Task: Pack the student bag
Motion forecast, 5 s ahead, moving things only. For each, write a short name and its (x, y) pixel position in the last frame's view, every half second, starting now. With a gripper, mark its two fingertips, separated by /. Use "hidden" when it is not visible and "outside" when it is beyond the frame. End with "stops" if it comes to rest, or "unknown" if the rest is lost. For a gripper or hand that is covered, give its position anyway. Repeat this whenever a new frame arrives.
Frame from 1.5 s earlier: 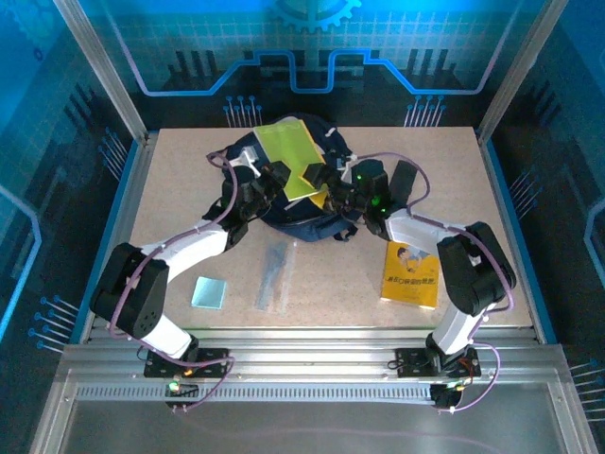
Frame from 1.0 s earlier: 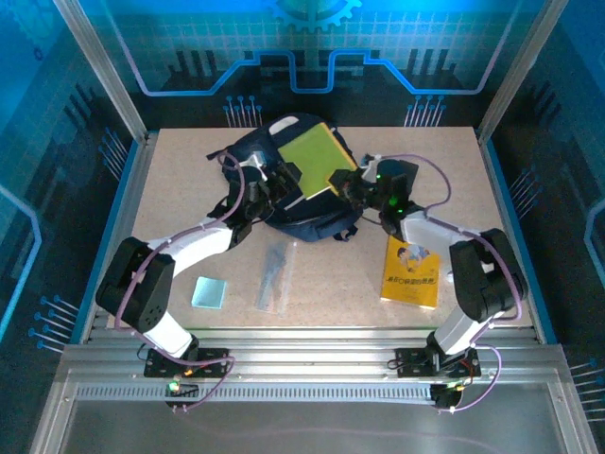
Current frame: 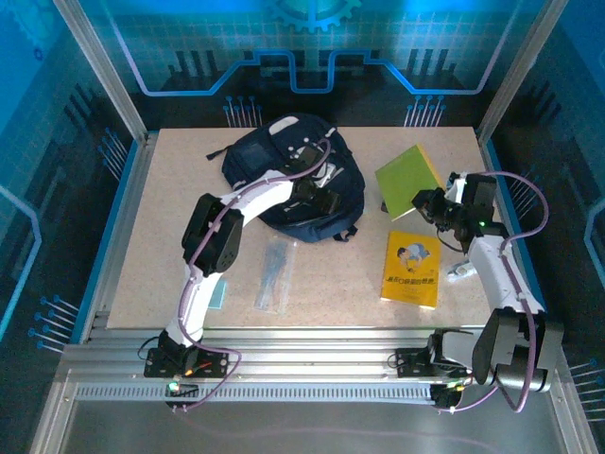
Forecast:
navy blue backpack: (294, 178) (296, 178) (297, 178) (299, 177) (299, 176) (298, 176) (292, 177) (284, 178) (276, 178) stops
green notebook: (410, 182) (401, 178) (391, 175) (371, 172) (314, 169) (293, 163) (285, 164) (281, 165) hidden hidden hidden
yellow book: (411, 269) (411, 269) (411, 269) (411, 269) (411, 269) (411, 269) (411, 269) (411, 269) (406, 269) (393, 269) (390, 269)
small clear and white case: (463, 271) (463, 271) (463, 271) (463, 271) hidden (463, 271) (463, 271) (463, 271) (458, 273) (444, 276) (441, 276)
robot's left gripper: (311, 198)/(331, 206) (321, 202)/(322, 202) (313, 176)/(313, 176) (307, 148)/(307, 148) (306, 142)/(306, 142) (305, 142)/(305, 142) (294, 151)/(295, 151) (276, 161)/(277, 161) (261, 170)/(285, 168) (316, 220)/(339, 220) (332, 246)/(354, 245)
robot's right gripper: (413, 198)/(413, 199) (411, 199)/(412, 200) (415, 193)/(415, 194) (374, 191)/(375, 192) (317, 176)/(317, 177) (299, 173)/(301, 177) (328, 176)/(337, 188) (396, 198)/(415, 214) (426, 246)/(449, 269) (396, 246)/(417, 265) (396, 257)/(424, 275)

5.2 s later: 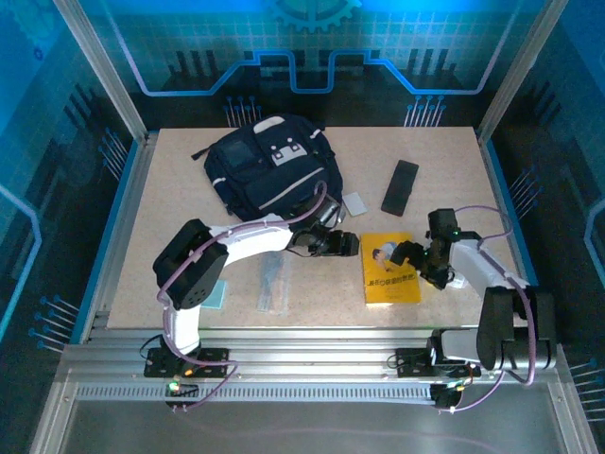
yellow book: (390, 269) (379, 265) (368, 262) (365, 257) (364, 253) (355, 239) (355, 251) (361, 257) (359, 255) (362, 232) (327, 214)
robot's left gripper: (334, 252)/(355, 252) (332, 263)/(351, 263) (336, 263)/(350, 263) (336, 263)/(350, 263) (322, 253)/(342, 249) (327, 243)/(343, 231) (332, 243)/(342, 231) (334, 240)/(343, 230) (339, 239)/(350, 229) (317, 226)/(329, 212) (307, 216)/(314, 199)
robot's right gripper: (396, 262)/(425, 279) (378, 259)/(401, 272) (375, 257)/(393, 265) (369, 253)/(378, 258) (369, 248)/(369, 249) (359, 227)/(359, 227) (360, 255)/(361, 255) (371, 260)/(372, 260) (367, 258)/(367, 259) (356, 205)/(356, 206) (325, 209)/(325, 210)

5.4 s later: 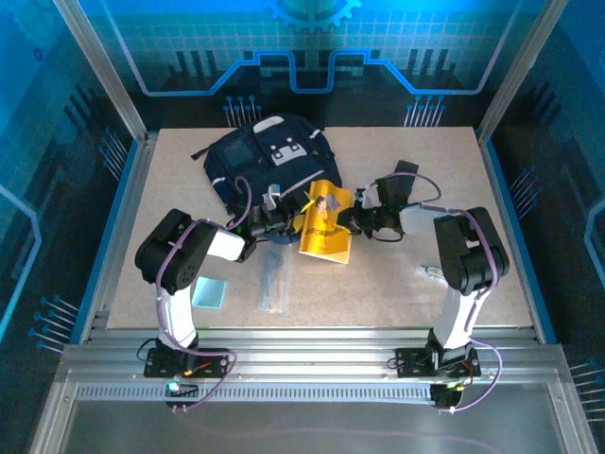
navy blue backpack: (275, 177) (275, 177) (275, 177) (275, 177) (275, 177) (275, 177) (275, 177) (275, 177) (275, 177) (275, 177) (292, 179)
yellow book: (327, 221) (333, 225) (333, 221) (336, 194) (323, 185) (316, 178) (331, 174) (374, 183) (403, 181) stops
robot's left gripper: (307, 216)/(313, 200) (310, 217)/(315, 207) (314, 216)/(315, 215) (310, 174)/(312, 172) (296, 161)/(297, 159) (295, 167)/(296, 165) (295, 173)/(303, 160) (294, 161)/(314, 160) (290, 192)/(311, 201) (303, 198)/(304, 198) (308, 153)/(308, 153)
robot's right gripper: (333, 224)/(333, 224) (341, 230)/(341, 230) (334, 226)/(343, 232) (342, 199)/(361, 218) (319, 192)/(328, 216) (310, 183)/(311, 194) (327, 186)/(328, 190) (371, 197)/(373, 199) (398, 199)/(400, 202) stops

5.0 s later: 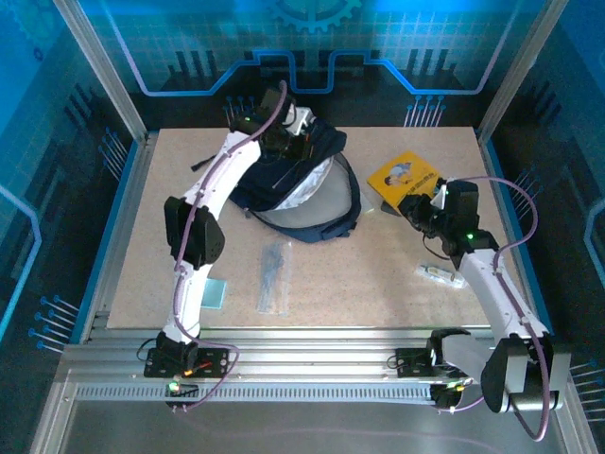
navy blue backpack: (292, 179) (296, 178) (299, 177) (299, 177) (298, 177) (300, 180) (301, 180) (301, 180) (301, 179) (305, 178) (309, 178)
yellow book: (405, 184) (373, 190) hidden (296, 181) (294, 181) hidden hidden hidden hidden hidden hidden
robot's left gripper: (308, 154)/(308, 154) (310, 144)/(310, 143) (313, 138)/(313, 138) (313, 138)/(313, 138) (314, 142)/(314, 142) (301, 158)/(313, 151) (250, 191)/(267, 178) (242, 220)/(253, 206) (253, 208)/(253, 207) (264, 198)/(264, 198) (267, 202)/(267, 201)
robot's right gripper: (400, 202)/(402, 205) (346, 202)/(349, 204) (293, 189)/(295, 191) (290, 182)/(299, 194) (341, 191)/(356, 205) (362, 193)/(384, 203) (335, 203)/(358, 210) (325, 208)/(348, 214) (310, 223)/(331, 226) (275, 237)/(293, 237) (276, 230)/(293, 228)

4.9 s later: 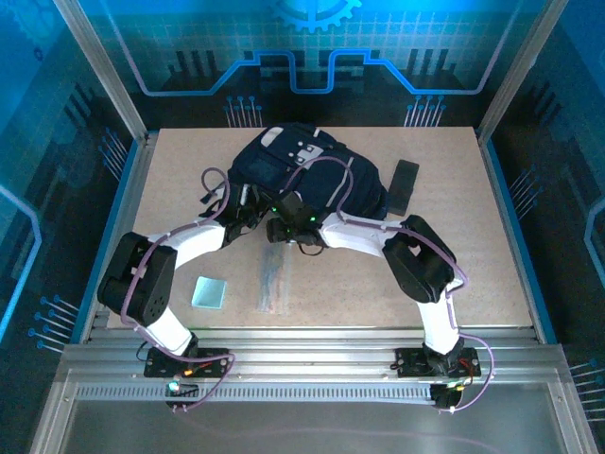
robot's left gripper: (267, 201)/(267, 201) (266, 201)/(266, 200) (266, 202)/(266, 201) (262, 200)/(262, 200) (268, 200)/(268, 200) (269, 197)/(269, 196) (270, 194)/(270, 194) (270, 197)/(271, 196) (262, 195)/(263, 195) (269, 179)/(270, 178) (250, 188)/(266, 166)
robot's right gripper: (274, 230)/(293, 228) (282, 222)/(290, 222) (281, 224)/(281, 224) (307, 235)/(308, 235) (286, 224)/(294, 223) (274, 217)/(291, 216) (286, 210)/(287, 210) (293, 219)/(294, 219) (332, 233)/(333, 233) (343, 228)/(344, 228) (303, 224)/(303, 224)

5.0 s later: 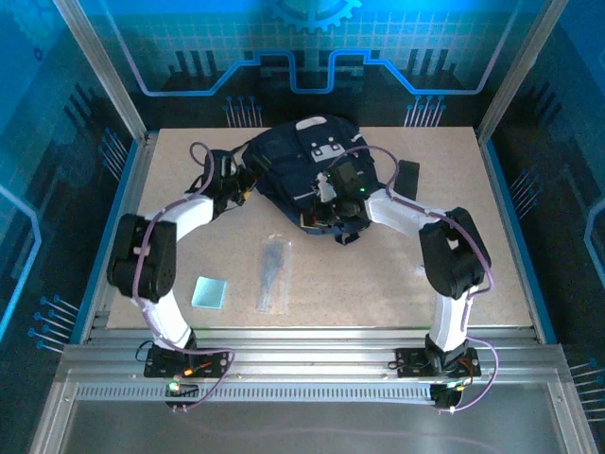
navy blue backpack: (312, 175) (308, 173) (312, 175) (312, 178) (306, 178) (297, 175) (293, 174) (296, 176) (299, 177) (294, 176) (294, 176)
robot's left gripper: (250, 187)/(266, 166) (272, 215)/(283, 195) (289, 206)/(289, 205) (282, 208)/(283, 208) (272, 192)/(274, 189) (231, 198)/(250, 176) (240, 216)/(254, 192) (262, 218)/(262, 217) (265, 215)/(265, 214) (255, 208)/(255, 208) (255, 206)/(255, 206)
robot's right gripper: (303, 224)/(304, 224) (289, 221)/(290, 222) (306, 234)/(307, 235) (363, 228)/(363, 228) (349, 218)/(350, 218) (284, 220)/(285, 220) (270, 213)/(271, 213) (281, 226)/(281, 226) (314, 233)/(314, 233) (346, 206)/(347, 206) (347, 200)/(349, 200)

